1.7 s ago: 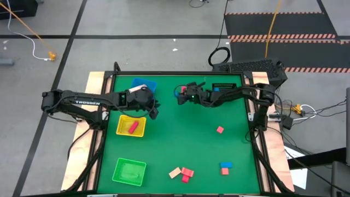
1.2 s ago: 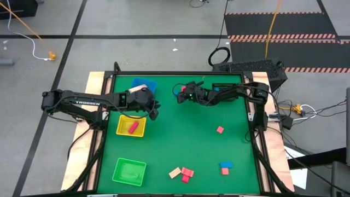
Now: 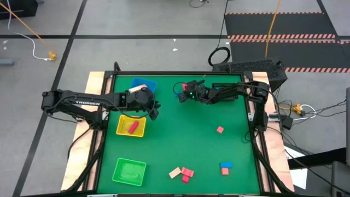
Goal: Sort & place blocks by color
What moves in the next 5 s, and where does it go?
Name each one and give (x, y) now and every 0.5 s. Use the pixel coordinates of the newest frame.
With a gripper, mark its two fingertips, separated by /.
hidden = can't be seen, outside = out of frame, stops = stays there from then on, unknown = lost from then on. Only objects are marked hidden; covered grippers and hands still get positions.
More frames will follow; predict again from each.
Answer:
red arch block: (185, 88) (181, 94) (176, 108) (172, 123) (171, 129) (168, 130) (168, 131) (163, 127) (148, 122) (136, 126) (137, 130)
robot's left gripper: (158, 102)/(160, 105) (159, 107)/(161, 111) (162, 119)/(163, 123) (166, 126)/(166, 133) (167, 122)/(167, 132) (167, 124)/(167, 134) (167, 127)/(167, 132) (166, 127)/(166, 132) (141, 119)/(144, 123) (131, 124)/(134, 127) (129, 122)/(136, 129)
robot's right gripper: (183, 91)/(186, 90) (180, 95)/(183, 93) (176, 113)/(177, 110) (173, 127)/(174, 123) (173, 132)/(173, 128) (169, 135)/(169, 130) (169, 136)/(169, 129) (183, 121)/(185, 112) (185, 104)/(189, 97) (181, 100)/(186, 94) (176, 98)/(180, 92)

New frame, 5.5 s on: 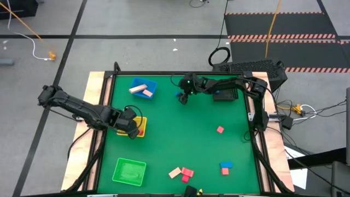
robot's right gripper: (176, 95)/(179, 89) (175, 99)/(177, 92) (176, 96)/(177, 91) (176, 97)/(177, 93) (171, 91)/(172, 85) (166, 89)/(169, 84) (174, 87)/(177, 81) (174, 95)/(175, 87) (172, 97)/(173, 89) (175, 96)/(176, 89) (177, 94)/(178, 90)

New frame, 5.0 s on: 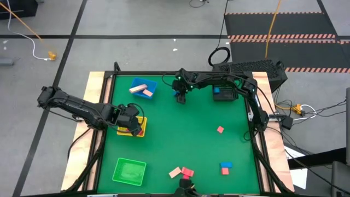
small blue cube: (176, 93) hidden hidden (220, 90) hidden hidden (222, 95) stops
red cube: (220, 130) (220, 130) (220, 130) (220, 130) (220, 130) (220, 130) (220, 130) hidden hidden (203, 127) (194, 127)
robot's left gripper: (134, 115)/(140, 124) (134, 115)/(140, 124) (135, 115)/(142, 124) (140, 115)/(147, 123) (142, 115)/(148, 123) (145, 113)/(151, 122) (146, 113)/(151, 122) (146, 113)/(151, 122) (146, 113)/(151, 122) (146, 112)/(153, 120) (159, 109)/(161, 121)
robot's right gripper: (177, 94)/(178, 90) (186, 84)/(187, 81) (206, 85)/(208, 81) (219, 93)/(222, 91) (219, 92)/(225, 88) (211, 108)/(217, 103) (215, 128)/(221, 122) (218, 134)/(223, 128) (219, 132)/(222, 129) (213, 131)/(216, 129) (192, 129)/(192, 125)

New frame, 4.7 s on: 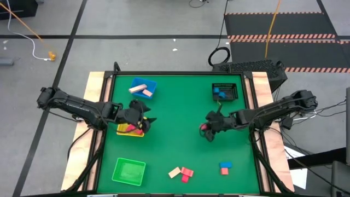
red cube: (203, 127) (188, 127) (180, 136) (171, 138) (165, 139) (165, 141) (165, 143) hidden (128, 171) (132, 171) (133, 171)
robot's left gripper: (151, 109)/(157, 119) (164, 114)/(164, 127) (171, 121)/(168, 135) (171, 129)/(167, 142) (169, 138)/(164, 148) (167, 142)/(166, 145) (164, 145)/(163, 148) (136, 163)/(135, 165) (127, 168)/(127, 171) (129, 170)/(128, 175) (150, 151)/(149, 157)
robot's right gripper: (202, 129)/(204, 127) (188, 132)/(188, 129) (181, 140)/(179, 138) (172, 141)/(170, 139) (166, 141)/(165, 139) (167, 141)/(165, 139) (177, 140)/(173, 138) (188, 142)/(188, 138) (203, 148)/(206, 144) (202, 151)/(204, 146) (196, 148)/(195, 144)

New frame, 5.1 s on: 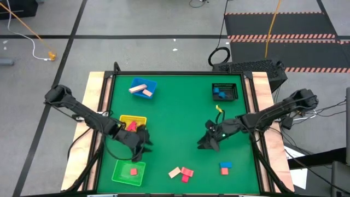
blue rectangular block: (226, 165) (226, 165) (226, 165) (226, 165) (223, 162) (215, 154) (215, 127) (217, 100) (219, 90) (220, 91) (221, 93)
robot's left gripper: (153, 145)/(153, 151) (165, 127)/(166, 133) (167, 121)/(167, 127) (165, 121)/(166, 127) (165, 121)/(166, 127) (165, 121)/(166, 127) (167, 120)/(168, 127) (167, 120)/(168, 127) (167, 120)/(168, 126) (167, 121)/(168, 127) (167, 128)/(168, 134)
robot's right gripper: (197, 148)/(197, 143) (224, 158)/(227, 152) (232, 160)/(233, 153) (231, 168)/(230, 160) (227, 165)/(226, 157) (217, 156)/(216, 152) (209, 135)/(210, 131) (218, 99)/(221, 96) (223, 88)/(226, 86) (219, 89)/(226, 85) (204, 100)/(209, 95)

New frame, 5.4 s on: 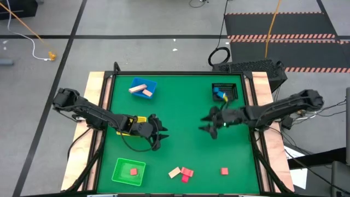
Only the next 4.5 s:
robot's right gripper: (198, 128)/(200, 121) (212, 163)/(215, 158) (215, 176)/(220, 172) (206, 174)/(210, 170) (194, 155)/(192, 146) (198, 148)/(198, 136) (217, 174)/(218, 164) (215, 182)/(216, 172) (221, 175)/(221, 165) (223, 176)/(222, 165)

